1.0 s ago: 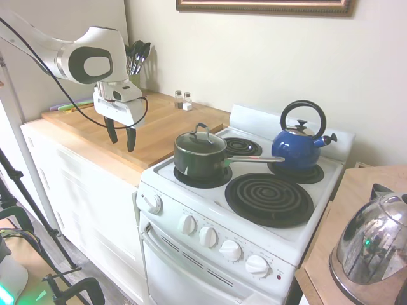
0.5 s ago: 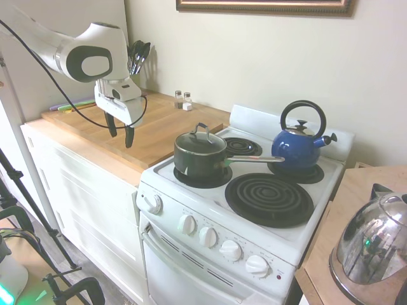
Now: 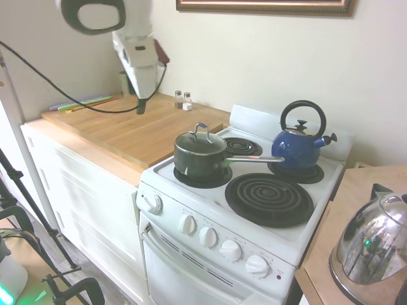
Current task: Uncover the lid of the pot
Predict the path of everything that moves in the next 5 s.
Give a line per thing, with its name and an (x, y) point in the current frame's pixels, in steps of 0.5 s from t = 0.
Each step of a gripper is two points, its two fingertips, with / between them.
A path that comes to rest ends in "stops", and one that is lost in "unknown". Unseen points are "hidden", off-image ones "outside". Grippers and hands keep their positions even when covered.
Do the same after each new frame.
glass pot lid with handle: (200, 142) (200, 142) (200, 142) (200, 142) (200, 141) (200, 141) (193, 114) (170, 109) (145, 107) (147, 115) (148, 122)
robot gripper with black fingers: (136, 102)/(140, 114) (181, 107)/(177, 120) (199, 119)/(191, 133) (207, 125)/(200, 133) (207, 128)/(202, 133) (207, 129)/(205, 133) (192, 100)/(190, 102) (170, 95)/(168, 98) (147, 95)/(146, 97) (148, 105)/(147, 107) (150, 112)/(149, 114)

